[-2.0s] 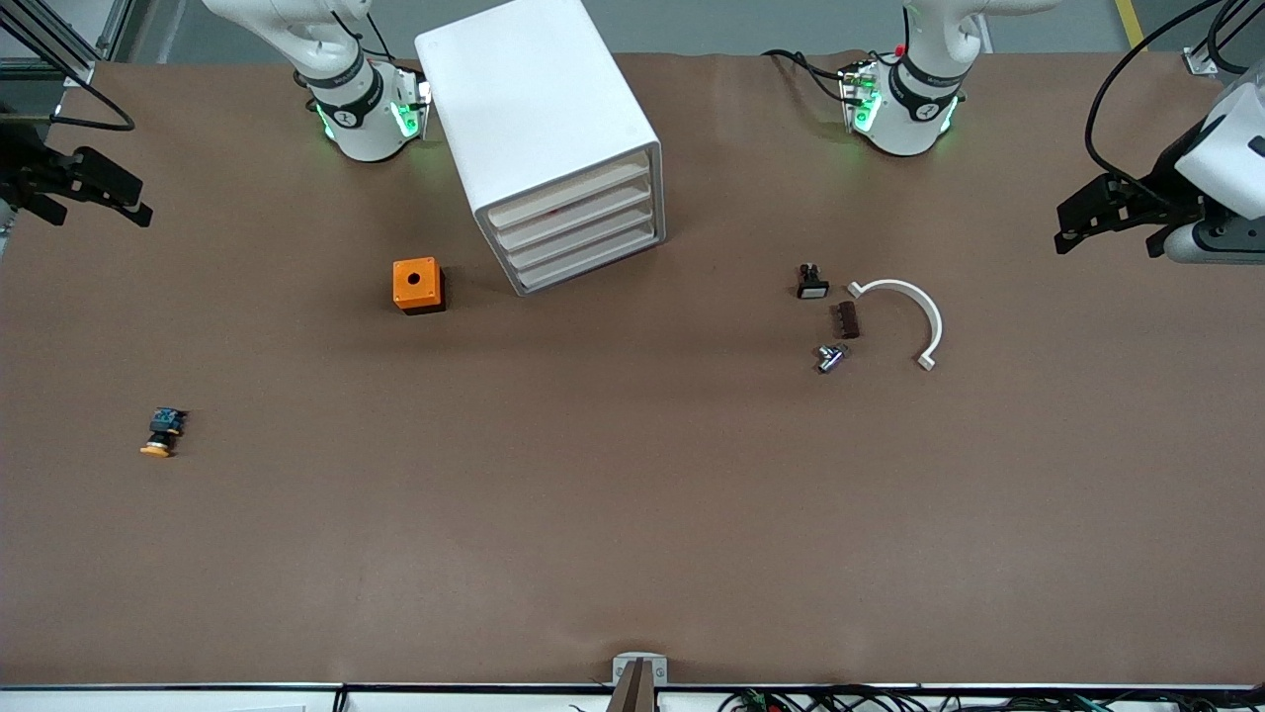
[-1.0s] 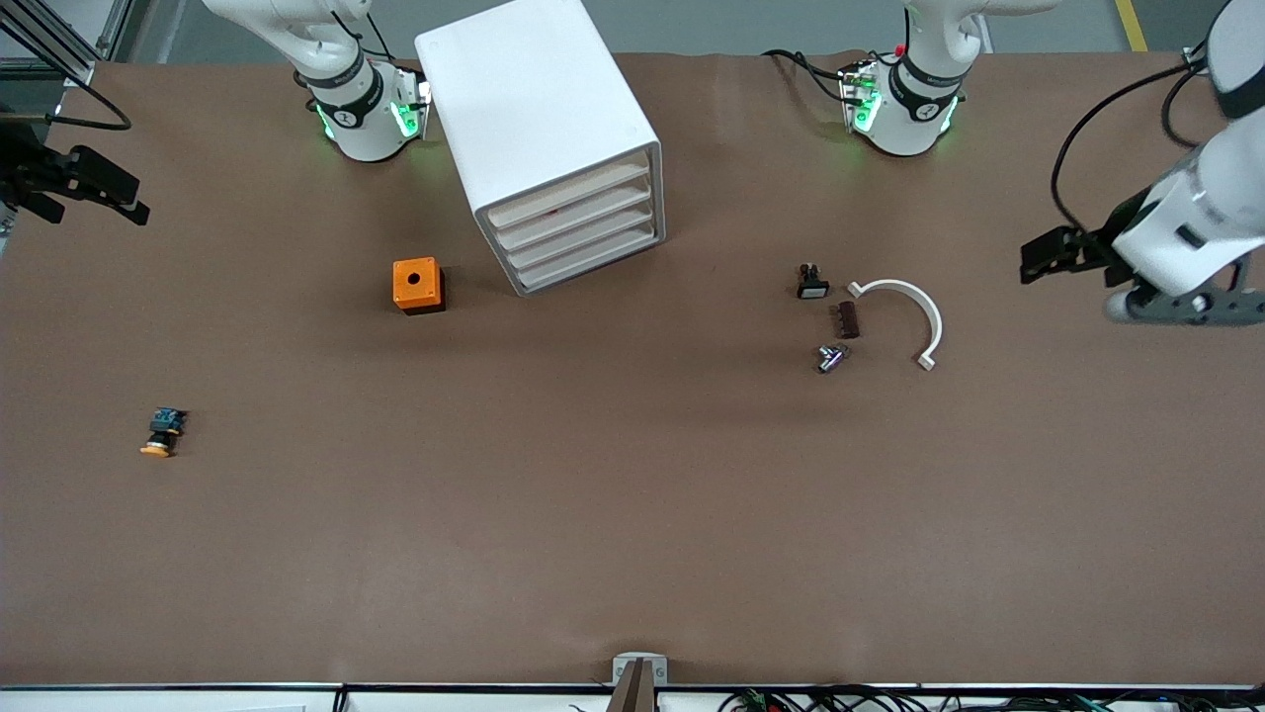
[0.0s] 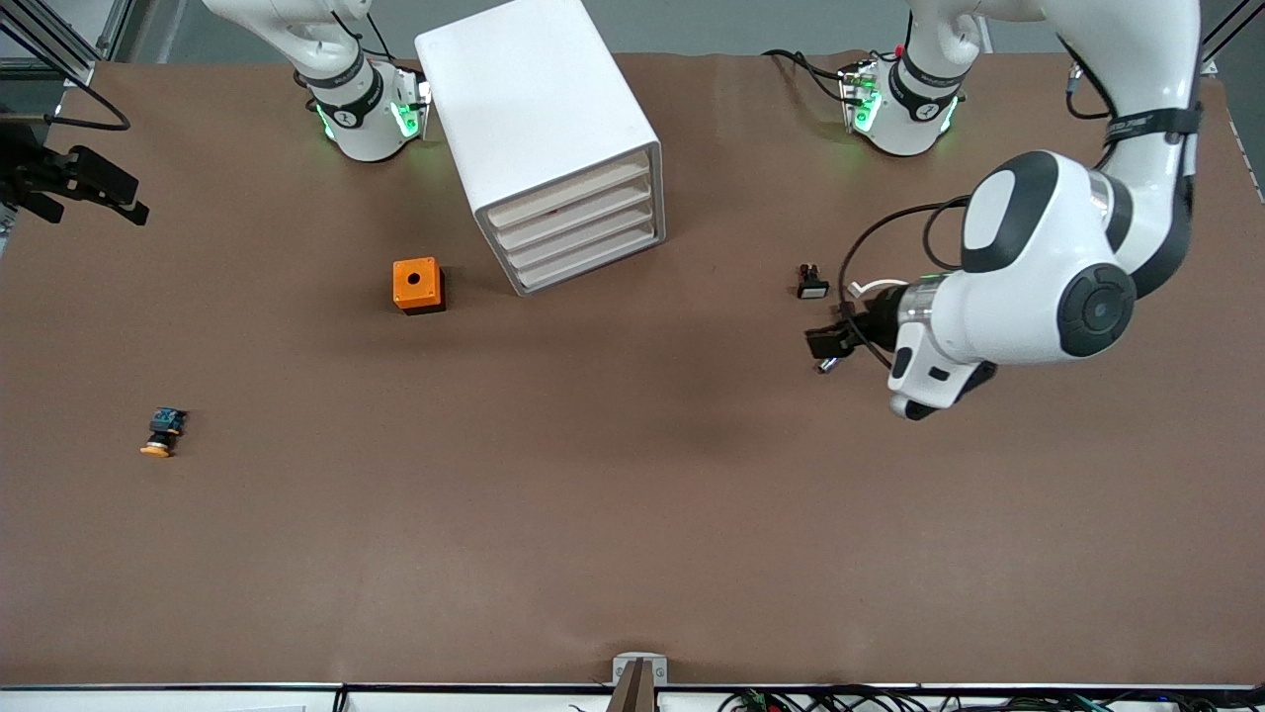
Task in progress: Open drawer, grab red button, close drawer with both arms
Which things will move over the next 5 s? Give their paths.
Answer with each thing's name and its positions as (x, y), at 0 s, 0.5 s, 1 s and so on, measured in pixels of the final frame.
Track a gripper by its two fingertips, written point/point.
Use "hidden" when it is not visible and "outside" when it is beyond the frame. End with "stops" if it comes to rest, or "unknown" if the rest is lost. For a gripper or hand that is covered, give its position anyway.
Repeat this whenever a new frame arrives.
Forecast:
white drawer: (559, 184) (559, 184) (559, 184) (559, 184) (559, 184) (559, 184) (559, 184) (559, 184) (563, 192) (575, 216) (586, 240)
robot's left gripper: (809, 337)/(863, 309) (727, 347)/(762, 297) (678, 352)/(687, 295) (661, 308)/(661, 260) (640, 261)/(639, 219) (627, 239)/(626, 198) (626, 220)/(624, 181) (621, 199)/(620, 179) (619, 189)/(619, 185) (630, 209)/(630, 205) (654, 260)/(654, 254)

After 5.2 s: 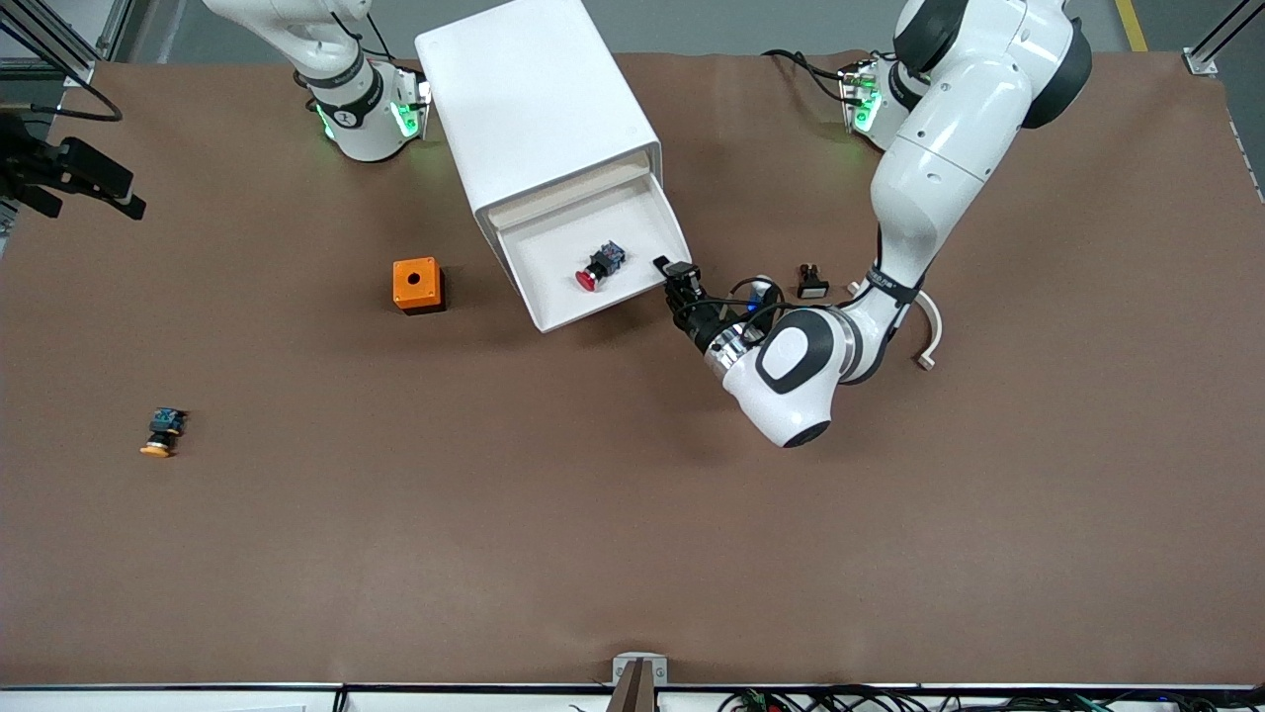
robot's left gripper: (657, 265)/(656, 259) (656, 295)/(662, 258) (706, 349)/(730, 299) (769, 412)/(810, 371) (777, 435)/(829, 407) (738, 443)/(794, 418) (735, 441)/(790, 416) (706, 425)/(762, 402) stops
robot's right gripper: (64, 212)/(141, 214) (94, 269)/(164, 273) (88, 294)/(154, 305) (207, 287)/(261, 322) (411, 283)/(458, 325) (533, 276)/(578, 314) (565, 274)/(609, 309) (575, 260)/(620, 294) (574, 254)/(618, 287) (591, 252)/(620, 274) (599, 260)/(618, 276)

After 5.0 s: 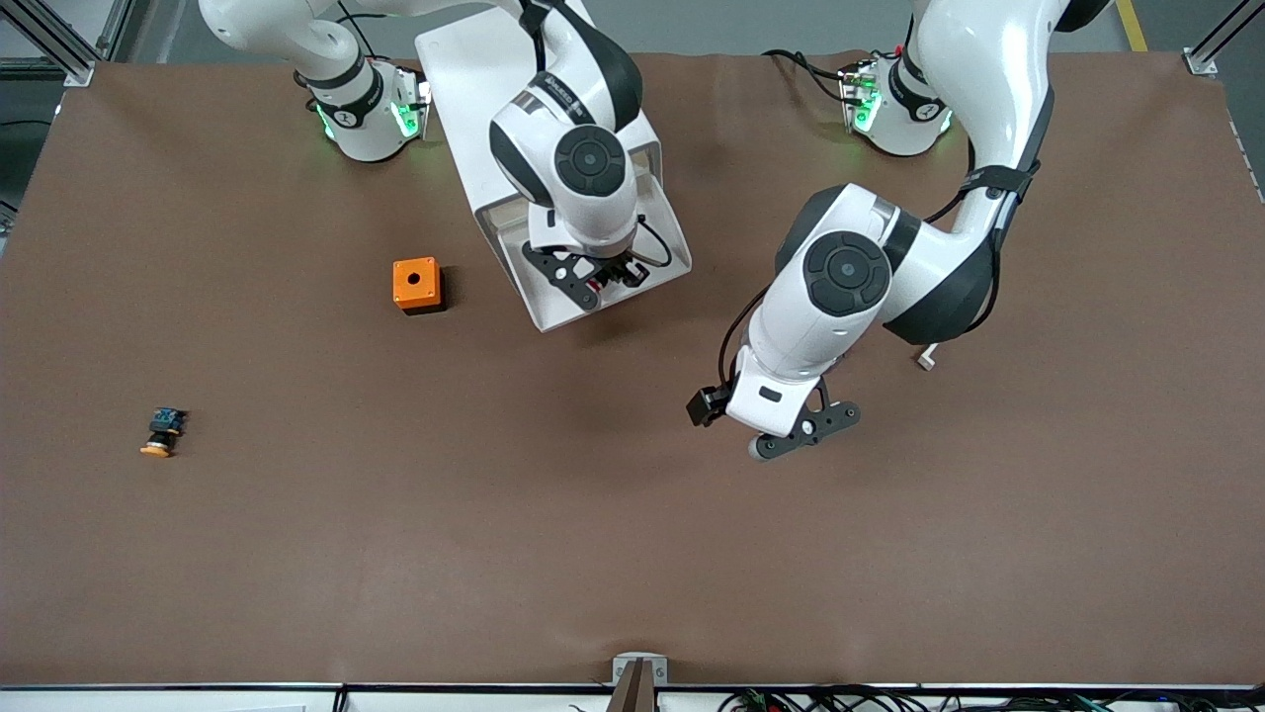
white drawer: (591, 249) (591, 249) (591, 249) (591, 249) (591, 249) (591, 249) (580, 227) (568, 201) (560, 185) stops
red push button: (605, 267) (429, 350) (282, 412) (236, 420) (228, 418) (221, 424) stops
robot's left gripper: (705, 420)/(763, 397) (702, 418)/(760, 395) (704, 423)/(761, 400) (669, 399)/(724, 379) (626, 369)/(679, 346) (601, 339)/(652, 318) (573, 304)/(623, 283) (550, 273)/(599, 252) (540, 252)/(588, 230) (540, 254)/(587, 231) (569, 310)/(618, 281)
robot's right gripper: (600, 259)/(618, 275) (480, 326)/(502, 341) (264, 394)/(288, 403) (230, 413)/(252, 418) (223, 405)/(244, 410) (212, 416)/(233, 421) (216, 417)/(237, 422) (214, 415)/(235, 420) (216, 422)/(237, 427) (196, 419)/(244, 430) (111, 386)/(173, 393)

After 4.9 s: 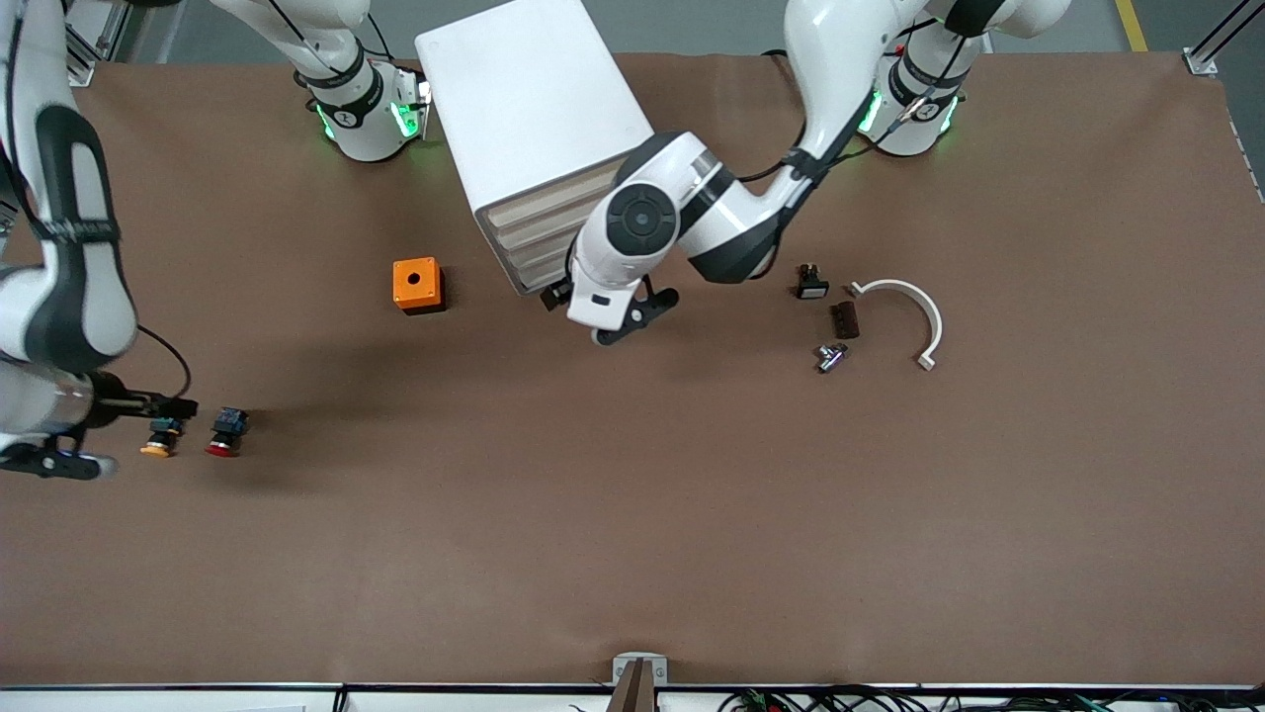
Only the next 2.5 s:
robot's left gripper: (560, 298)/(608, 270) (662, 354)/(715, 321) (827, 347)/(891, 319) (975, 289)/(1050, 275) (1062, 233)/(1135, 229) (1077, 253)/(1164, 251)
robot's right gripper: (130, 399)/(189, 406) (43, 307)/(118, 314) (17, 289)/(97, 296) outside/(71, 265) outside/(69, 224) (24, 223)/(102, 226)

